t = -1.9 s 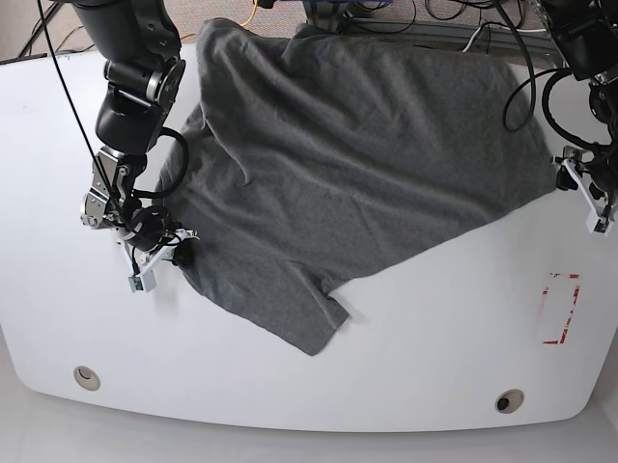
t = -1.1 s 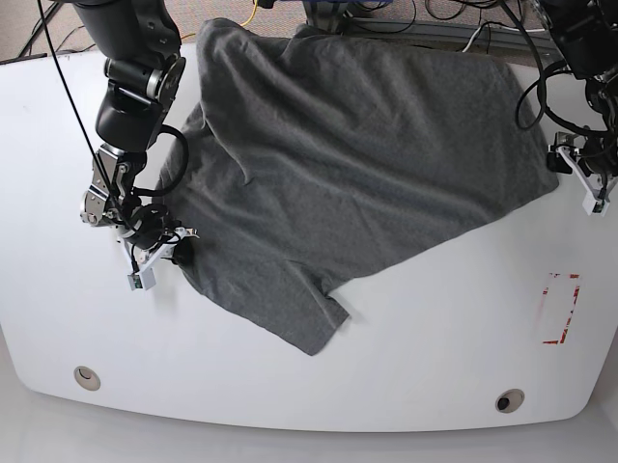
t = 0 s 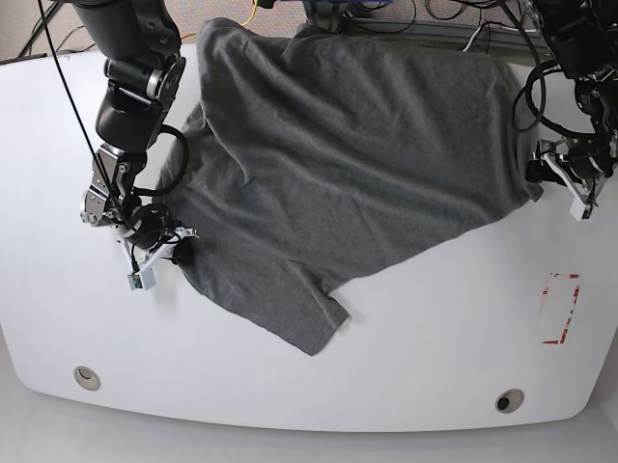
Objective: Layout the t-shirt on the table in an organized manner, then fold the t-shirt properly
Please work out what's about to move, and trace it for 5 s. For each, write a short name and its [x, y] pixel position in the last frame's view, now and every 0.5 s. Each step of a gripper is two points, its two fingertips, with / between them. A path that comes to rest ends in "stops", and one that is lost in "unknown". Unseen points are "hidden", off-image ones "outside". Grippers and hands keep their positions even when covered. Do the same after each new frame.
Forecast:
grey t-shirt: [336, 162] [337, 162] [337, 162] [337, 162] [337, 162] [337, 162] [342, 167] [353, 181] [380, 220] [388, 327] [379, 400]
robot's left gripper: [555, 186]/[530, 183] [572, 190]/[549, 188] [580, 187]/[557, 185] [570, 176]/[547, 176] [547, 194]/[524, 192] [537, 192]/[528, 191] [537, 193]/[536, 193] [539, 270]/[538, 270] [568, 353]/[566, 352] [600, 439]/[598, 438] outside
robot's right gripper: [187, 259]/[186, 259] [187, 259]/[186, 259] [187, 259]/[186, 259] [187, 259]/[186, 259] [187, 259]/[186, 259] [187, 259]/[186, 259] [187, 261]/[186, 261] [168, 289]/[167, 289] [159, 337]/[157, 337] [121, 431]/[119, 431] [96, 453]/[94, 453]

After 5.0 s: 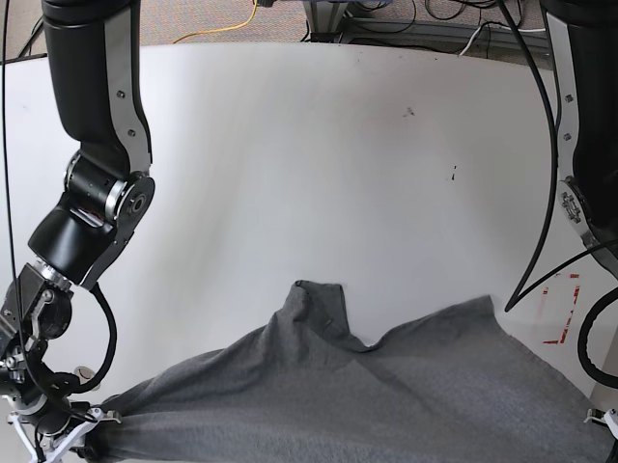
grey t-shirt: [379, 400] [346, 381] [338, 320] [342, 329] [346, 338] [355, 356] [375, 405] [379, 421] [376, 406] [356, 344] [334, 287]
robot's left gripper: outside [583, 460]/[581, 460] [570, 358]/[569, 358] [555, 289]/[554, 289] [564, 320]/[563, 319] [589, 447]/[587, 446] outside outside outside outside [550, 342]/[548, 341]
robot's right gripper: [96, 453]/[94, 453] [93, 407]/[92, 407] [114, 327]/[113, 327] [131, 275]/[129, 275] [128, 289]/[126, 289] [109, 391]/[107, 391] outside outside outside [104, 344]/[103, 345] [126, 253]/[125, 253]

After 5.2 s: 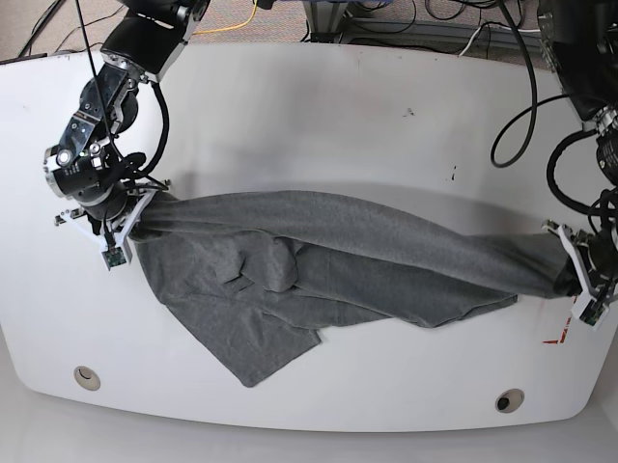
grey t-shirt: [326, 268] [326, 247] [329, 225] [333, 206] [337, 199] [340, 194] [343, 189] [343, 188] [343, 187] [340, 186] [335, 183]
robot's left gripper: [556, 301]/[555, 300] [566, 214]/[565, 213] [561, 160]/[560, 159] [559, 127]/[558, 126] [565, 108]/[564, 108] [575, 109]/[558, 97] [584, 135]/[560, 119] [590, 153]/[566, 137] [578, 160]/[554, 143] stops
robot's right gripper: [132, 233]/[131, 233] [145, 194]/[143, 195] [150, 160]/[148, 161] [153, 133]/[152, 133] [154, 128]/[152, 129] [171, 118]/[133, 131] [166, 139]/[127, 152] [167, 113]/[128, 126] [183, 89]/[145, 103] [158, 103]/[120, 114] [135, 111]/[97, 123]

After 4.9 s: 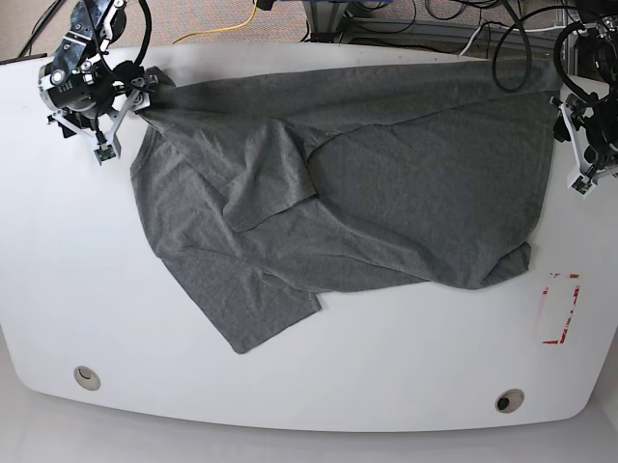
grey t-shirt: [335, 183] [333, 182] [332, 181] [332, 182] [334, 187] [335, 192] [335, 200] [333, 209] stops
robot's left gripper: [580, 160]/[556, 142] [586, 171]/[562, 153] [586, 196]/[561, 179] [541, 216]/[516, 198] [497, 214]/[495, 213] [486, 221]/[484, 221] [481, 239]/[479, 238] [474, 247]/[473, 246] [494, 249]/[484, 242] [515, 258]/[494, 244] [518, 236]/[497, 221]
robot's right gripper: [139, 113]/[101, 124] [142, 104]/[105, 116] [171, 123]/[135, 136] [154, 197]/[116, 205] [166, 228]/[156, 229] [191, 230]/[186, 230] [180, 247]/[176, 247] [183, 263]/[179, 263] [190, 266]/[155, 277] [185, 215]/[144, 229] [192, 147]/[150, 164]

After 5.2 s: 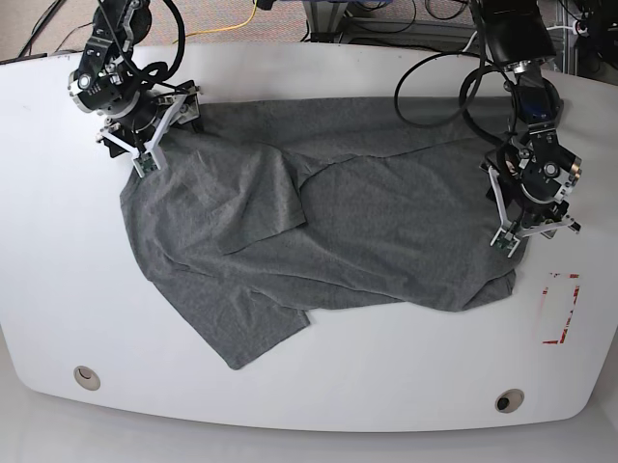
robot's left gripper: [524, 231]/[502, 217] [534, 230]/[513, 216] [534, 230]/[512, 216] [534, 230]/[512, 216] [554, 218]/[531, 207] [557, 180]/[535, 169] [588, 152]/[564, 144] [568, 133]/[541, 126] [554, 134]/[528, 125] [554, 128]/[529, 120] [551, 122]/[534, 115]
robot's right gripper: [197, 135]/[155, 151] [198, 137]/[160, 150] [195, 143]/[163, 154] [180, 145]/[179, 146] [179, 135]/[178, 135] [191, 120]/[190, 120] stops

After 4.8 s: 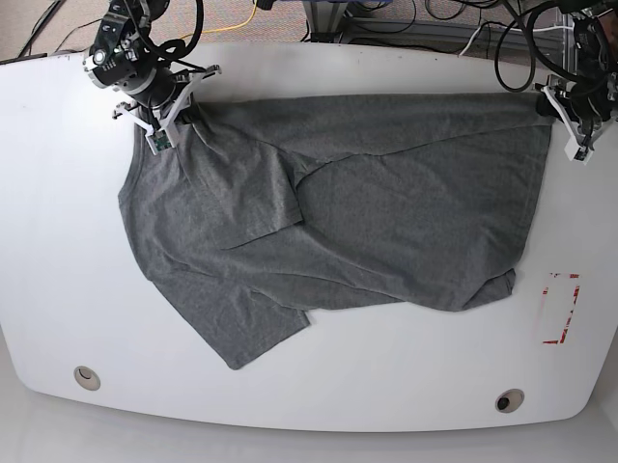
robot's left gripper: [556, 123]/[539, 117] [555, 123]/[532, 114] [557, 124]/[530, 114] [541, 128]/[538, 127] [548, 139]/[545, 137] [562, 139]/[557, 136] [560, 138]/[557, 136] [562, 140]/[555, 136] [561, 128]/[539, 119] [571, 121]/[549, 115] [555, 119]/[550, 117]
robot's right gripper: [195, 121]/[194, 121] [195, 121]/[194, 122] [195, 121]/[194, 121] [195, 121]/[194, 122] [192, 121]/[191, 121] [174, 125]/[173, 125] stops

